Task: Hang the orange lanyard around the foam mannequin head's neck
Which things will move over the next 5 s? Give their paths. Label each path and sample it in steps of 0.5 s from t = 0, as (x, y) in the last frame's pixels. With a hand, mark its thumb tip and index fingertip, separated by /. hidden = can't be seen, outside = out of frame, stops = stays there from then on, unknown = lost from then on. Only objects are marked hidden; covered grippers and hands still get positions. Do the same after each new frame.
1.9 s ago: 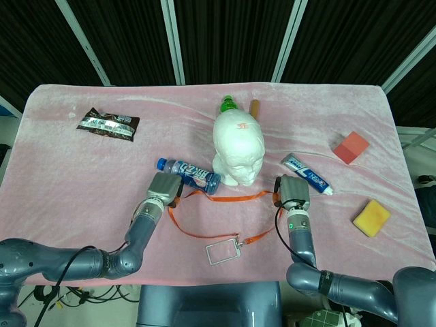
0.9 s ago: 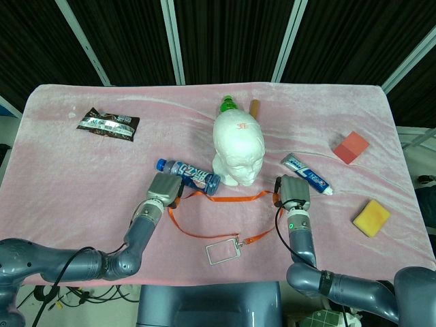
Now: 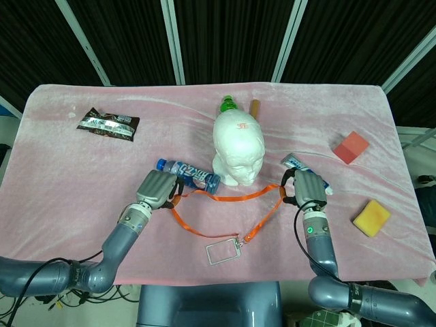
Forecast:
orange lanyard with badge holder: (227, 219) (239, 205) (251, 185) (253, 176) (251, 172) (244, 164) (237, 155) (234, 148) (230, 142) (226, 137) (225, 131)
left robot hand: (180, 196)/(181, 193) (185, 189)/(185, 186) (192, 178)/(192, 175) (195, 166)/(196, 162) (193, 156)/(194, 153) (186, 150)/(186, 146) (178, 144)/(178, 141) (178, 135)/(178, 131) (176, 127)/(176, 123) (171, 120)/(172, 118) (164, 117)/(166, 113)
right robot hand: (282, 187)/(282, 185) (296, 175)/(297, 172) (308, 159)/(310, 156) (310, 146)/(311, 143) (305, 143)/(306, 140) (296, 132)/(296, 129) (291, 124)/(291, 122) (288, 113)/(289, 110) (282, 104)/(283, 101) (274, 98)/(275, 96) (281, 93)/(282, 91)

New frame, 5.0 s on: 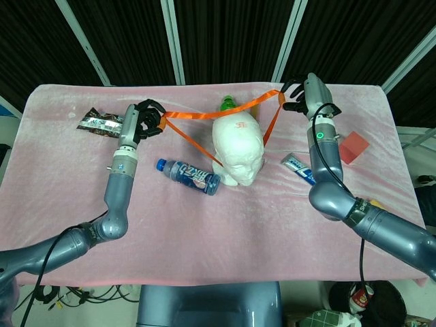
orange lanyard with badge holder: (225, 131) (225, 136) (224, 140) (225, 141) (238, 157) stops
left robot hand: (164, 117)/(166, 113) (162, 123)/(163, 117) (163, 127)/(165, 123) (169, 129)/(170, 124) (186, 150)/(170, 115) (185, 150)/(172, 109) (166, 164)/(161, 117) (148, 176)/(148, 126) (117, 197)/(123, 150) (115, 209)/(124, 163) (117, 214)/(126, 169)
right robot hand: (281, 93)/(282, 91) (283, 104)/(285, 101) (279, 111)/(281, 108) (276, 108)/(277, 106) (274, 127)/(282, 95) (297, 123)/(310, 91) (322, 148)/(329, 108) (338, 169)/(337, 137) (323, 196)/(318, 169) (306, 206)/(299, 182) (288, 205)/(281, 183)

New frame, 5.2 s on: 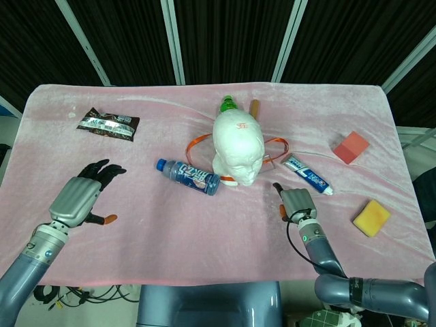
right robot hand: (281, 205)/(273, 184) (262, 198)/(255, 178) (258, 193)/(256, 176) (261, 185)/(260, 169) (266, 181)/(263, 163) (268, 180)/(264, 161) (269, 182)/(265, 164) (269, 183)/(265, 169) (270, 185)/(266, 173) (273, 191)/(268, 179) (275, 198)/(271, 186)

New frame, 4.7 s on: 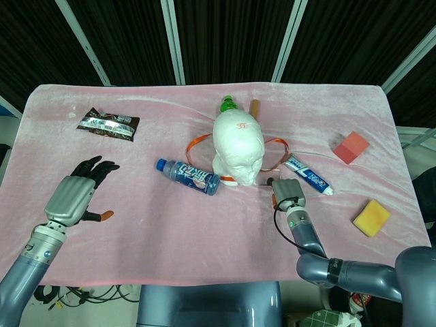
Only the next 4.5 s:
orange lanyard with badge holder: (239, 162) (240, 165) (240, 168) (241, 173) (241, 177) (241, 179) (241, 181) (240, 185) (240, 190) (240, 190)
right robot hand: (274, 194)/(269, 182) (277, 200)/(272, 189) (277, 208)/(272, 196) (271, 217)/(266, 205) (266, 225)/(261, 214) (263, 234)/(257, 223) (264, 239)/(258, 228) (264, 249)/(258, 238) (266, 258)/(260, 247) (270, 245)/(262, 218)

